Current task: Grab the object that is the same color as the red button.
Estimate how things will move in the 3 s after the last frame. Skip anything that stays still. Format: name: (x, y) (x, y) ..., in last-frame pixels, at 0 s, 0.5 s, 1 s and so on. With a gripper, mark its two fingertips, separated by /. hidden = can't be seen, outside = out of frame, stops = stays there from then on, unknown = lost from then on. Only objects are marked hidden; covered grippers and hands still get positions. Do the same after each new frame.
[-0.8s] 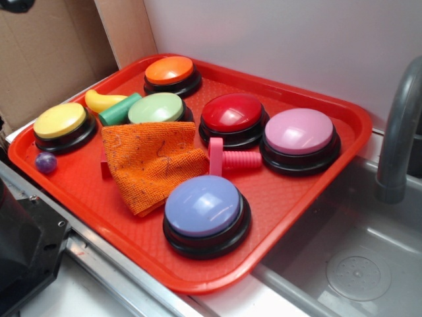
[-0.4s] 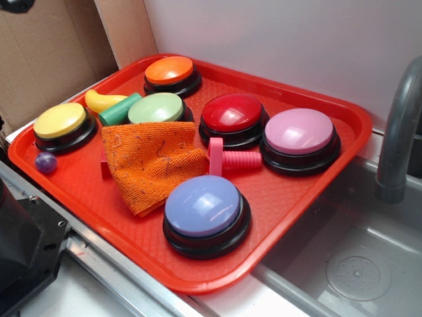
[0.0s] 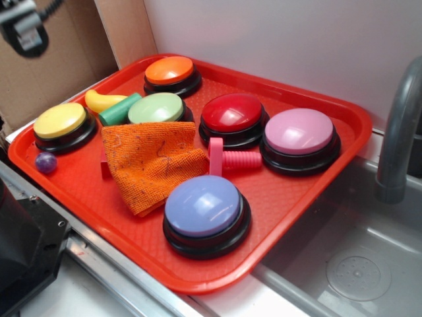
red block: (122, 164) (122, 164) (122, 164) (122, 159) (120, 137) (118, 114) (116, 92)
robot's right gripper: (15, 17)/(37, 38) (68, 58)/(74, 92) (96, 110)/(93, 145) (109, 136)/(104, 170) (111, 147)/(108, 176) (110, 145)/(109, 168) (82, 99)/(99, 116)

